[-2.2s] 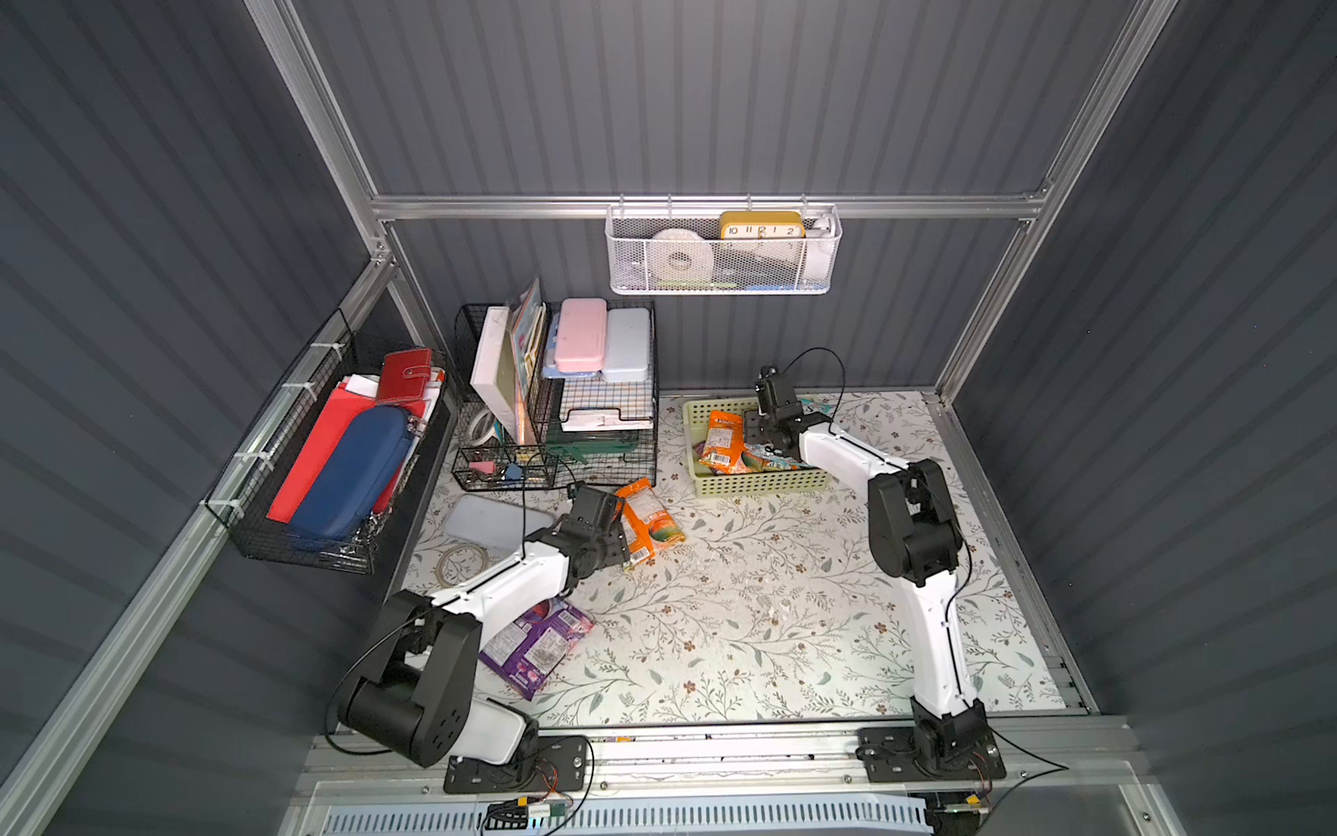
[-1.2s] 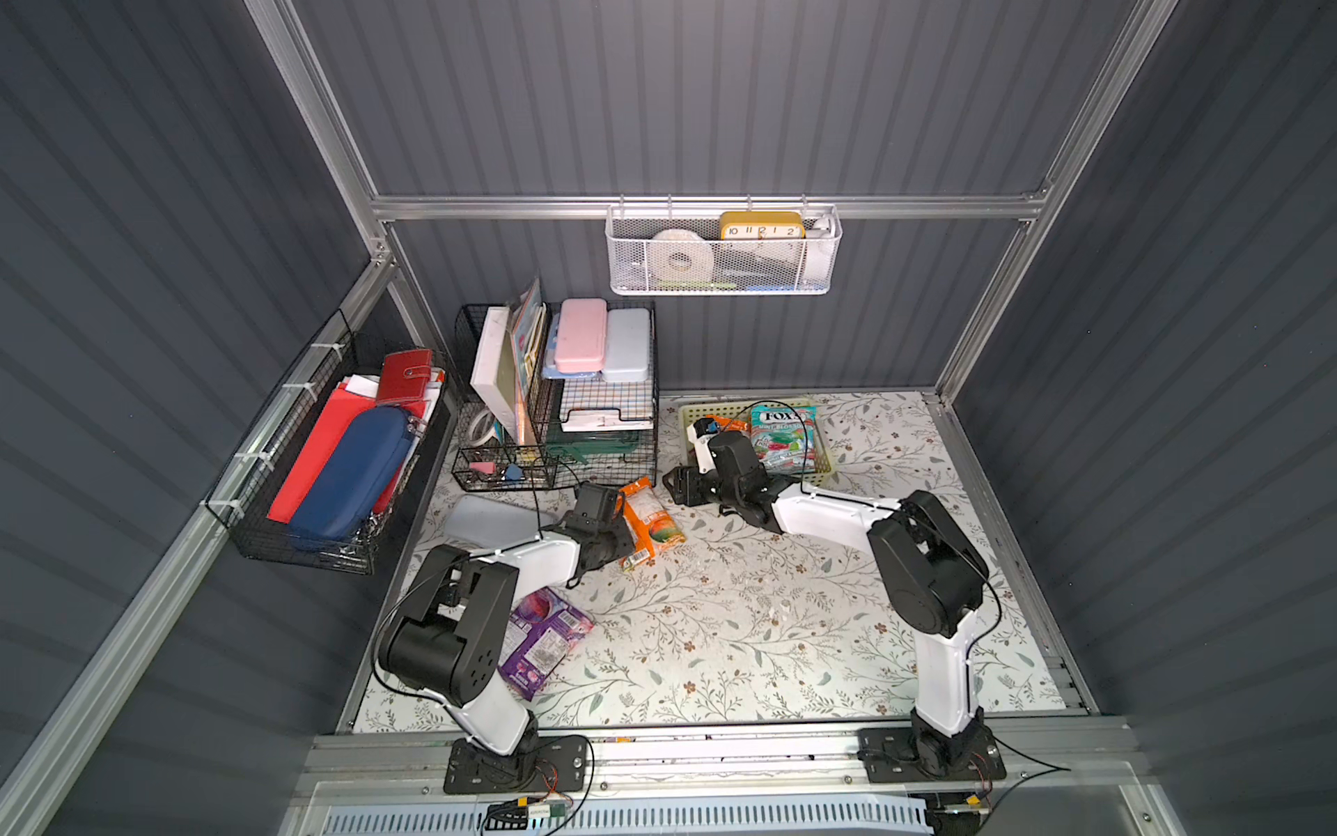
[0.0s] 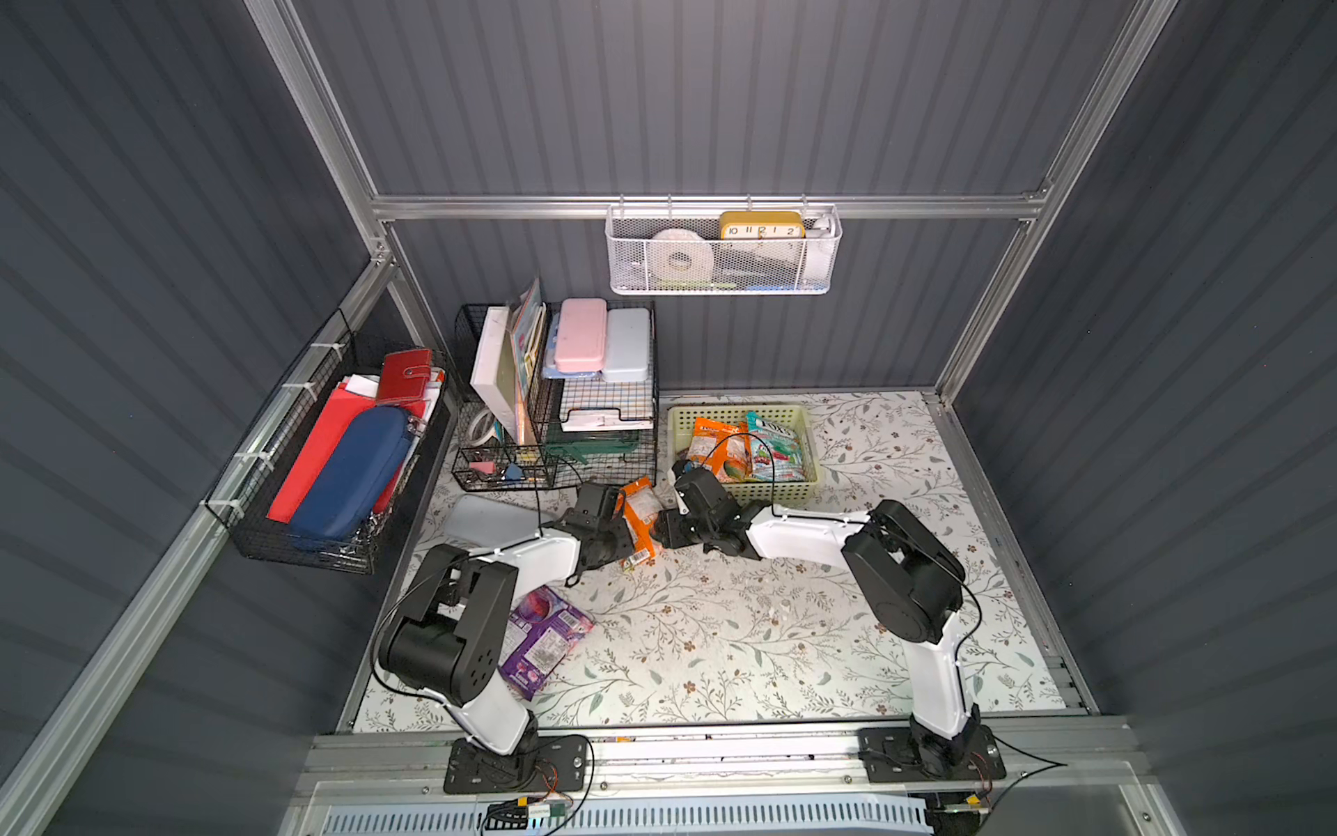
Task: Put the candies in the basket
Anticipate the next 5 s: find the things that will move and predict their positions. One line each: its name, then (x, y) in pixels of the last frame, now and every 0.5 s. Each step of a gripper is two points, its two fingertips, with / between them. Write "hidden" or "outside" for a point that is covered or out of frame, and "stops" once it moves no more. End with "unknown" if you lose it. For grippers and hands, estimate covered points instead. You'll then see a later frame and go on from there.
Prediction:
orange candy bag: (646, 518) (646, 516) (646, 510) (691, 431) (702, 437) (708, 440) stops
robot's left gripper: (612, 549)/(626, 543) (612, 550)/(626, 544) (601, 560)/(627, 548) (572, 557)/(613, 539) (551, 584)/(584, 564) (545, 600)/(576, 579) (540, 603)/(567, 583) (518, 614)/(541, 594) (513, 632)/(527, 614) stops
robot's right gripper: (653, 528)/(677, 523) (659, 534)/(664, 533) (665, 528)/(671, 525) (708, 453)/(714, 452) (715, 437)/(721, 437) (728, 448)/(738, 449) (729, 444)/(756, 447) (679, 514)/(719, 510) (620, 592)/(638, 588) (587, 616)/(602, 612) (569, 622)/(583, 620)

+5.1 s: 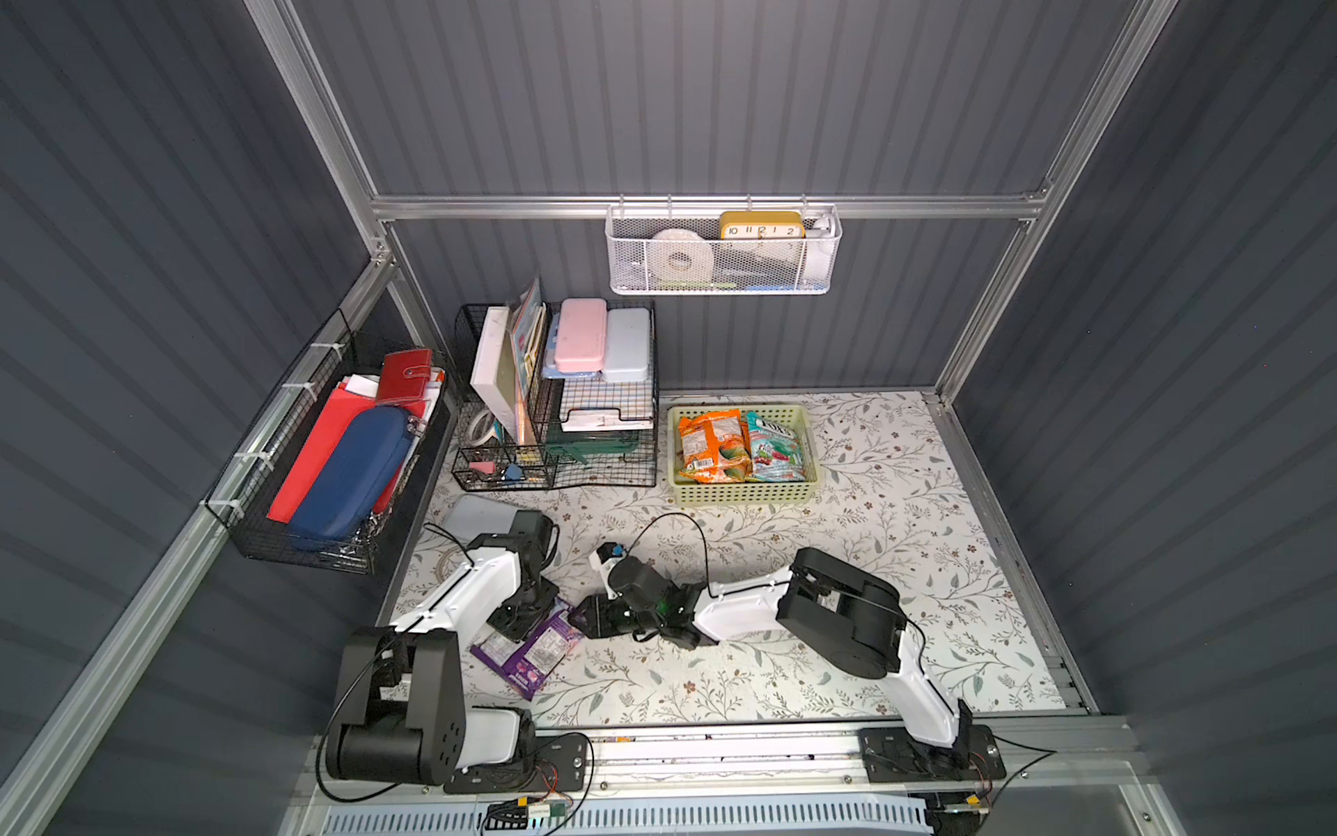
purple candy bag: (531, 642) (537, 640) (576, 610) (661, 532) (718, 471) (706, 455) (710, 448) (719, 441) stops
robot's left gripper: (520, 634)/(532, 619) (522, 632)/(532, 619) (509, 584)/(542, 553) (560, 543)/(604, 525) (579, 548)/(620, 540) (579, 542)/(620, 537) (580, 544)/(621, 538) (580, 546)/(621, 540) (581, 544)/(622, 539) (587, 538)/(628, 537) (558, 528)/(605, 521)
robot's right gripper: (568, 622)/(581, 620) (573, 623)/(573, 623) (602, 592)/(602, 592) (666, 530)/(666, 530) (744, 451)/(744, 451) (729, 429)/(729, 429) (739, 423)/(739, 423) (739, 407)/(740, 406) (741, 414)/(768, 396) (790, 487)/(840, 470) (858, 497)/(915, 500)

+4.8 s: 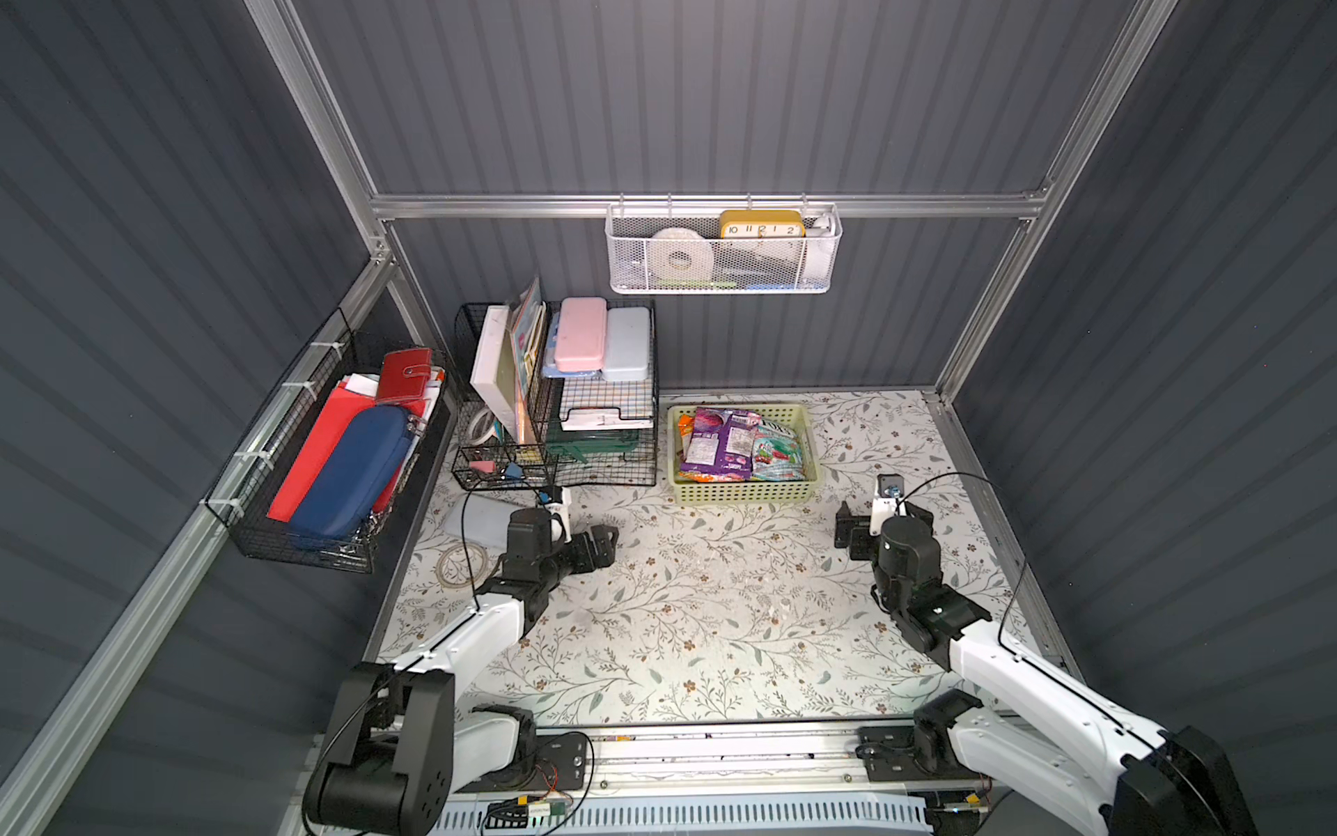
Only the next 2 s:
robot's left gripper: (573, 540)/(617, 533) (536, 515)/(586, 512) (525, 513)/(575, 511) stops
robot's right gripper: (844, 505)/(901, 503) (866, 501)/(920, 506) (873, 486)/(925, 495) stops

